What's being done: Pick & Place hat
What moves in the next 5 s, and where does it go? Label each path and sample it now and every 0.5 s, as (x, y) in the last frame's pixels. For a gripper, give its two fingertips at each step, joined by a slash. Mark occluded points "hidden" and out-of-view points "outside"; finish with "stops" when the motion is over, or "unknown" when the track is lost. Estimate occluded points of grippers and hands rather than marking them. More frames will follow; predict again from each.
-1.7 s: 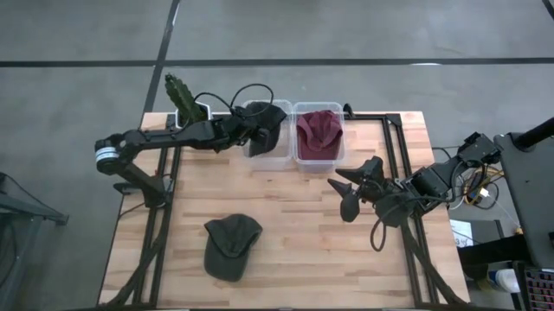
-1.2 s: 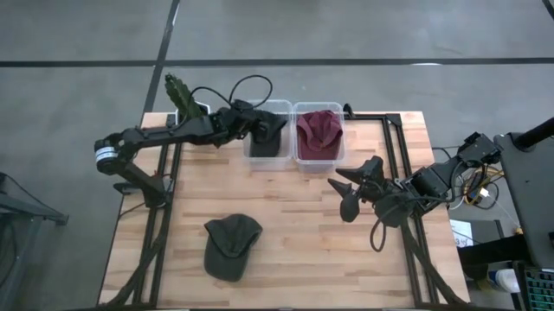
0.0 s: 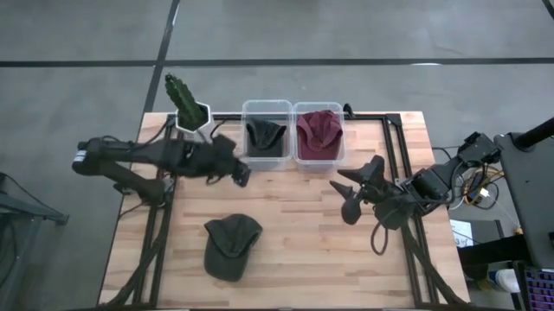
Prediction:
robot's left gripper: (238, 159)/(247, 165) (230, 192)/(238, 199) (231, 196)/(239, 203) (230, 197)/(239, 204) (227, 215)/(236, 220) (217, 222)/(227, 227) (216, 223)/(226, 228) (214, 224)/(225, 230) (204, 220)/(220, 227) (204, 228)/(221, 234) (208, 233)/(223, 239)
robot's right gripper: (331, 182)/(337, 173) (343, 189)/(348, 178) (360, 173)/(364, 165) (363, 172)/(365, 165) stops

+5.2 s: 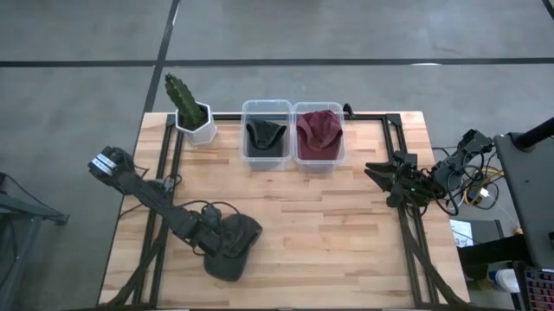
black baseball cap: (231, 246) (232, 246) (236, 241) (242, 233) (245, 197) (252, 137) (264, 112) (266, 117) (268, 122) (269, 125) (268, 127)
robot's left gripper: (211, 236)/(226, 241) (210, 235)/(225, 240) (219, 237)/(224, 239) (223, 236)/(224, 236) (238, 198)/(238, 198) (238, 129)/(238, 129) (254, 108)/(254, 108) (258, 114)/(258, 114) (257, 117)/(257, 117) stops

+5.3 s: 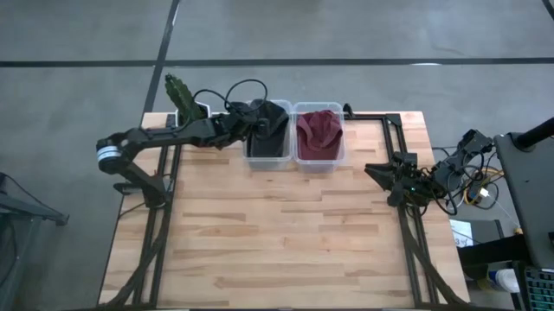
robot's left gripper: (252, 118)/(260, 118) (248, 112)/(256, 113) (256, 109)/(263, 111) (255, 120)/(262, 122) (260, 111)/(268, 114) (247, 126)/(253, 131) (227, 156)/(231, 162) (226, 173)/(229, 177) (226, 193)/(224, 201) (228, 189)/(227, 197) (231, 182)/(230, 189)
robot's right gripper: (365, 170)/(365, 167) (365, 170)/(365, 167) (365, 170)/(365, 167) (365, 170)/(365, 168) (365, 171)/(365, 167) (363, 174)/(364, 170) (365, 171)/(366, 167) (366, 185)/(366, 181) (369, 184)/(368, 180) (361, 195)/(360, 191) (357, 192)/(356, 188)

